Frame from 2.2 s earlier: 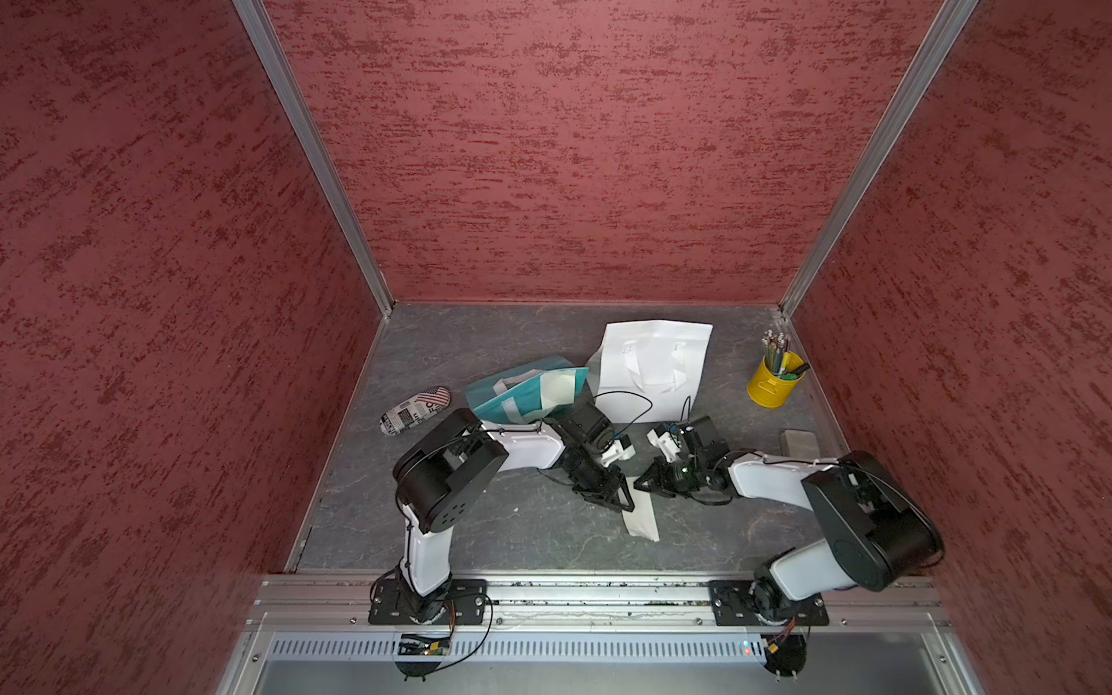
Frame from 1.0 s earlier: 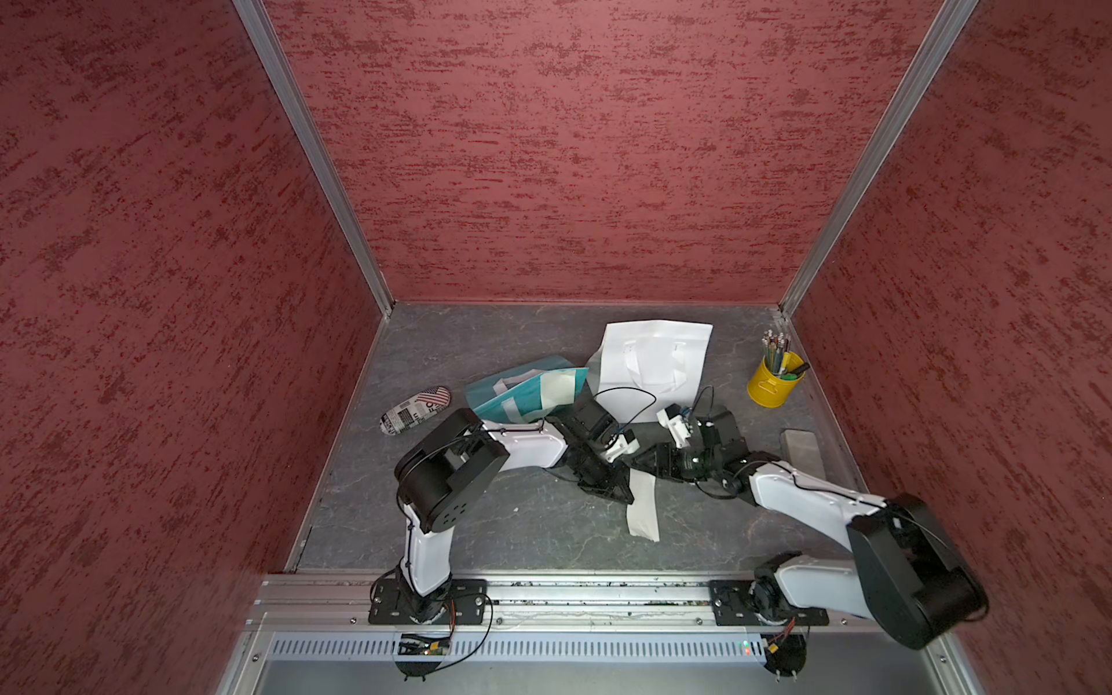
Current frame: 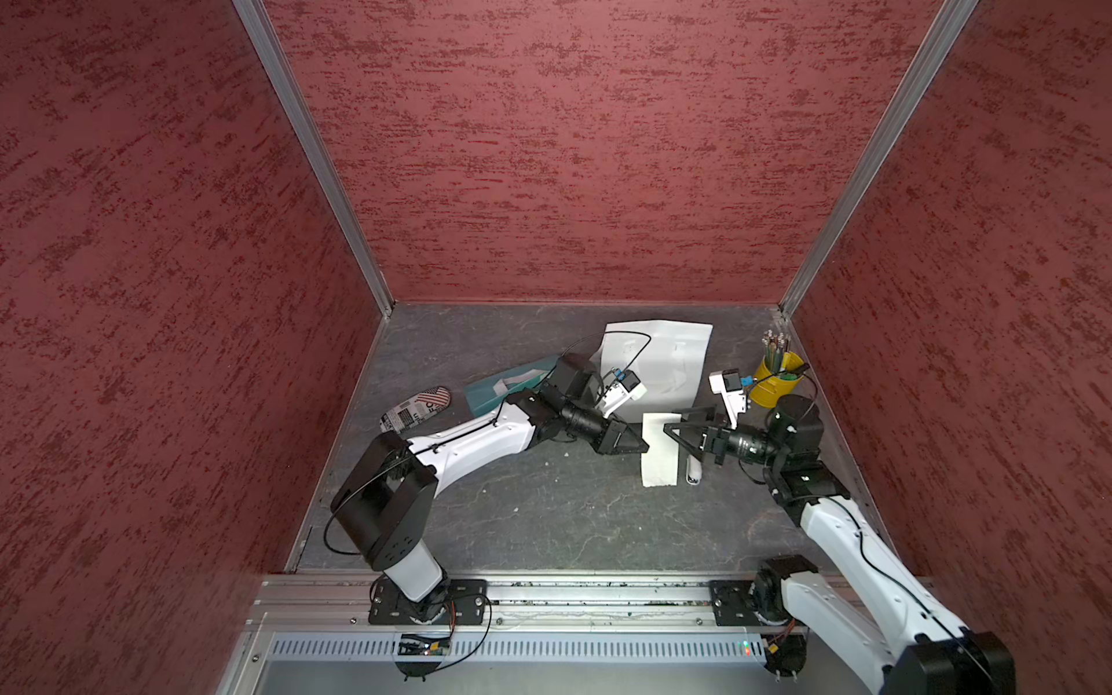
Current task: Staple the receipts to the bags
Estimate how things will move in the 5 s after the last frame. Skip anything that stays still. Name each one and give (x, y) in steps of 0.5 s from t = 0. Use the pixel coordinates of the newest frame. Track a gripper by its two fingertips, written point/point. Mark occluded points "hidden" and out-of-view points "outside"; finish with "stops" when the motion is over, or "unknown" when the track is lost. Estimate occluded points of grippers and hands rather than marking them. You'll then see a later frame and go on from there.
cream paper receipt: (660, 450) (660, 438) (658, 408) (651, 372) (640, 359) (632, 357) stops
robot's left gripper: (647, 448)/(647, 449) (646, 433)/(647, 433) (635, 396)/(651, 413) (596, 301)/(616, 325) (604, 328)/(619, 344) (613, 329)/(621, 339) stops
robot's right gripper: (663, 428)/(670, 414) (662, 431)/(662, 428) (664, 402)/(664, 402) (658, 362)/(659, 362) (646, 355)/(647, 355) (637, 349)/(638, 349) (634, 349)/(634, 348) (632, 350)/(635, 348) (655, 362)/(670, 359) (683, 442)/(705, 448) (683, 459)/(700, 462)

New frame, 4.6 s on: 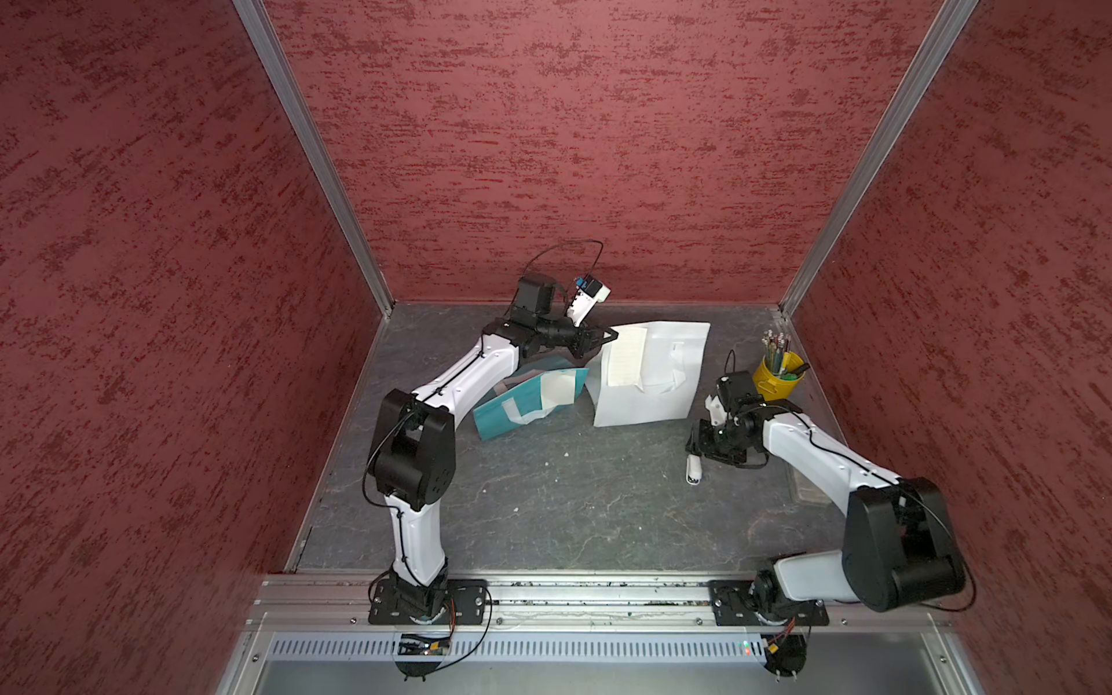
small white stapler: (693, 469) (693, 469) (693, 469) (693, 469) (692, 464) (687, 411) (674, 359) (657, 341) (641, 323) stops
robot's right gripper: (685, 449)/(706, 455) (684, 462)/(700, 464) (685, 456)/(700, 457) (685, 455)/(698, 456) (687, 457)/(696, 457) (680, 401)/(688, 402) (683, 326)/(690, 326) (654, 307)/(661, 307) (644, 305)/(652, 305) stops

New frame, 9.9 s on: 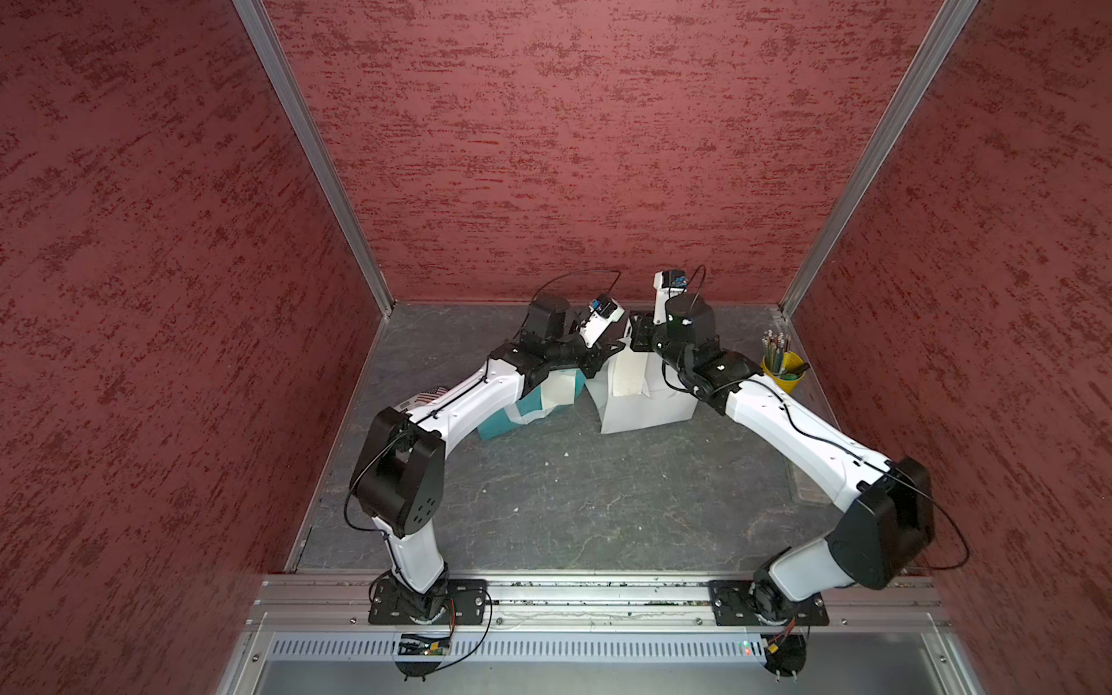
small white stapler: (629, 330) (629, 332) (631, 335) (635, 338) (639, 341) stops
robot's right gripper: (631, 315)/(640, 315) (630, 317)/(639, 318) (631, 322)/(639, 322) (623, 330)/(646, 331) (655, 324)/(687, 306) (655, 347)/(662, 310) (639, 365)/(640, 329) (635, 369)/(636, 338) (634, 362)/(634, 352) (634, 361)/(645, 332) (640, 339)/(661, 323)

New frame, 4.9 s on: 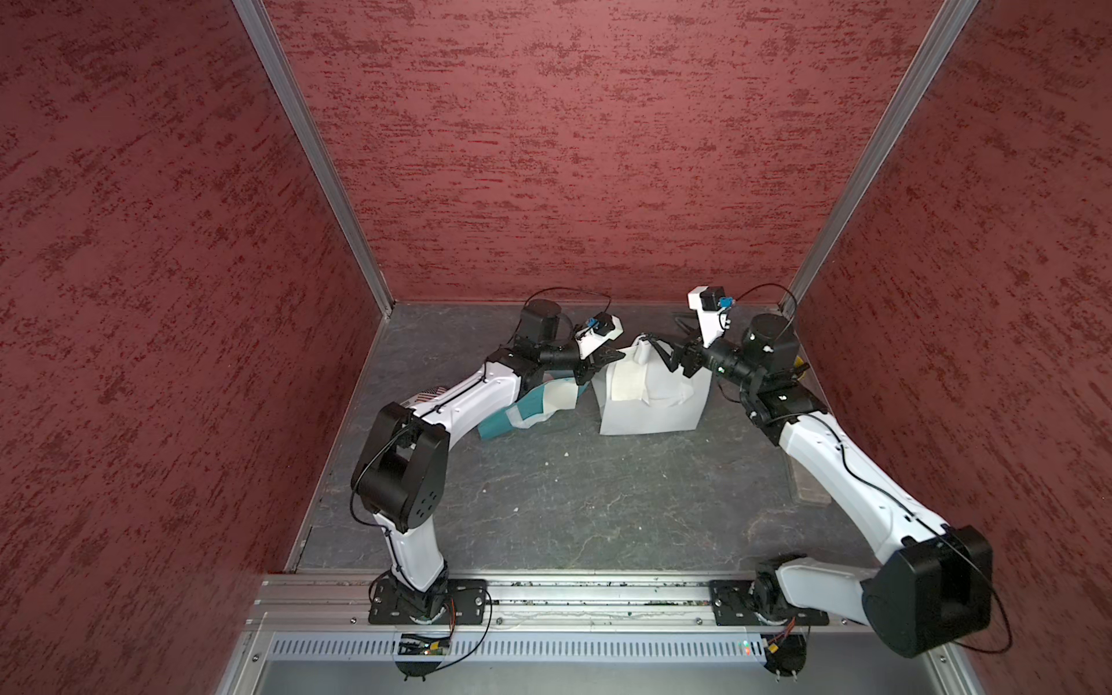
small white stapler: (641, 349) (650, 337) (660, 325) (669, 313) (679, 420) (681, 492) stops
teal bag with white handles: (528, 401) (528, 401) (528, 401) (528, 401) (530, 403) (530, 401) (529, 399) (527, 397) (535, 398) (544, 405) (547, 415)
robot's left gripper: (624, 354)/(624, 355) (624, 354)/(624, 355) (623, 353)/(623, 354) (622, 352)/(623, 353) (620, 347)/(620, 349) (619, 345)/(621, 348) (609, 326)/(625, 355) (499, 231)/(547, 258) (421, 412)/(465, 404) (421, 394)/(464, 385) (412, 398)/(454, 389)
robot's right gripper: (646, 335)/(668, 317) (632, 344)/(647, 337) (634, 341)/(641, 339) (671, 306)/(679, 305) (674, 410)/(682, 410) (677, 482)/(685, 484) (667, 466)/(690, 471) (704, 368)/(747, 378) (739, 387)/(782, 404) (739, 383)/(782, 396) (738, 380)/(781, 392)

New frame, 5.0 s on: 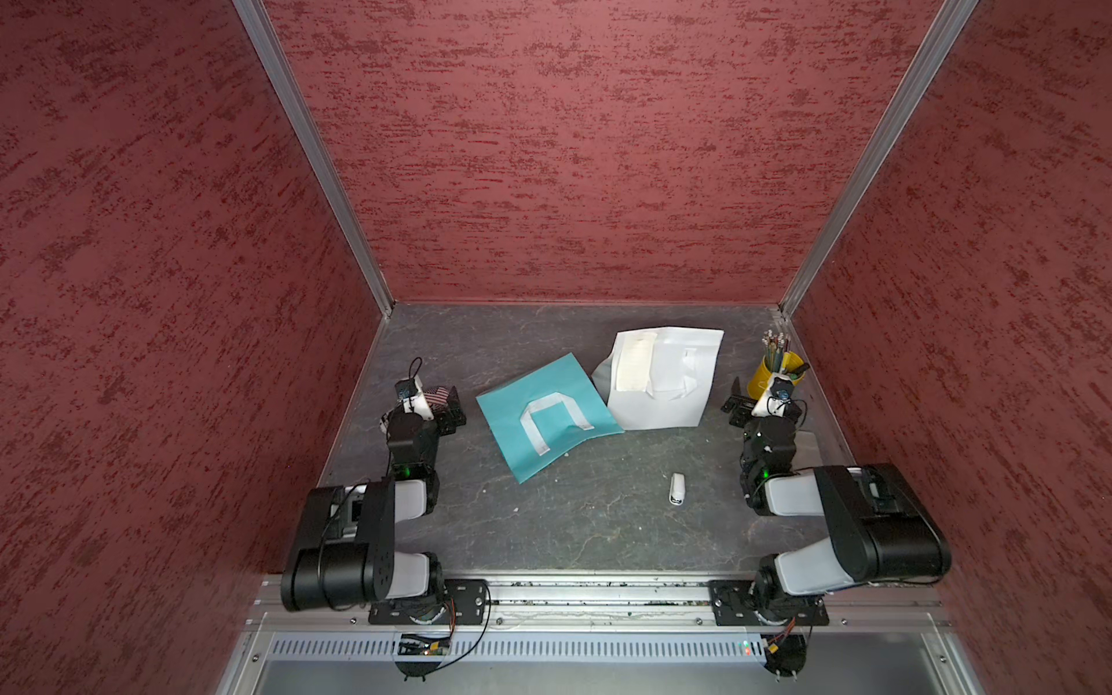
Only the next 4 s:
teal bag with white handles: (547, 415) (547, 416) (544, 417) (536, 416) (529, 414) (529, 400) (532, 385) stops
robot's right gripper: (738, 380)/(781, 392) (717, 379)/(763, 375) (621, 424)/(636, 382) (596, 431)/(597, 423) (566, 375)/(566, 374) (576, 372)/(576, 371) (565, 384)/(581, 349) (630, 331)/(667, 299) (760, 389)/(804, 407)

